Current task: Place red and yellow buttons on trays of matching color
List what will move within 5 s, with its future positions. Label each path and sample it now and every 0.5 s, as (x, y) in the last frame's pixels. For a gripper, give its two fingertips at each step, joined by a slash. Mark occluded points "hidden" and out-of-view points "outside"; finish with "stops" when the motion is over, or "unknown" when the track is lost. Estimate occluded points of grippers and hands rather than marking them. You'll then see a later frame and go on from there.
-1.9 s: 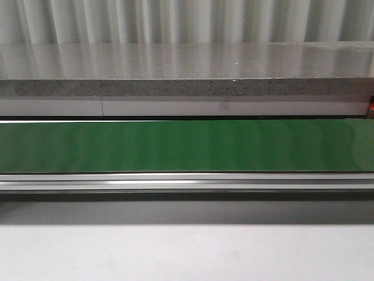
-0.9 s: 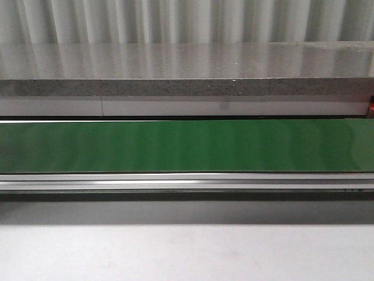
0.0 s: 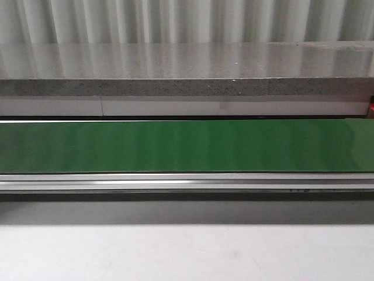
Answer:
red mushroom push button with yellow tab: hidden (2, 125) (18, 124) (43, 123) (71, 122) (94, 122) (117, 122) (142, 122) (166, 122) (191, 122) (216, 122)
yellow mushroom push button: hidden hidden hidden hidden hidden hidden hidden hidden (0, 122) (6, 121) (23, 119)

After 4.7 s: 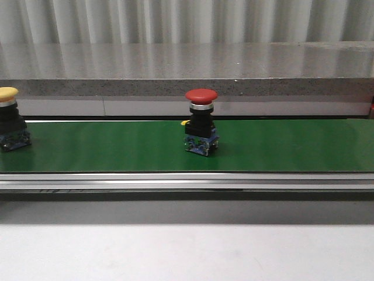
red mushroom push button with yellow tab: (201, 122) (226, 122) (250, 122) (275, 122) (299, 122) (324, 113) (369, 84) hidden hidden hidden hidden
yellow mushroom push button: (9, 119) (31, 119) (54, 119) (77, 118) (100, 118) (124, 118) (146, 118) (170, 118) (194, 118) (218, 117) (241, 117)
black robot gripper: outside outside outside (323, 75)/(362, 80) (299, 95)/(332, 97) (309, 104)/(329, 103) (356, 74)/(373, 74) outside outside outside outside

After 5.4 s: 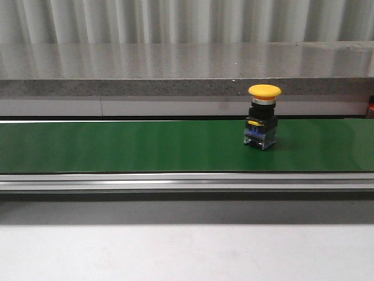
yellow mushroom push button: (262, 117) (288, 117) (313, 117) (332, 116) (338, 115) hidden hidden hidden hidden hidden hidden
black robot gripper: outside outside (336, 68)/(373, 73) (319, 105)/(352, 108) (324, 112)/(342, 114) outside outside outside outside outside outside

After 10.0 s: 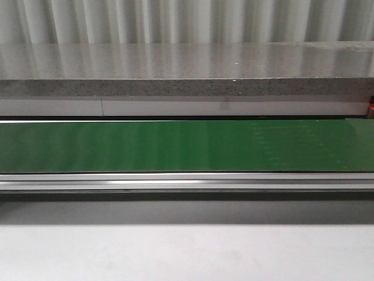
red mushroom push button: hidden hidden hidden hidden (0, 129) (19, 127) (39, 126) (65, 126) (87, 126) (113, 126) (128, 125)

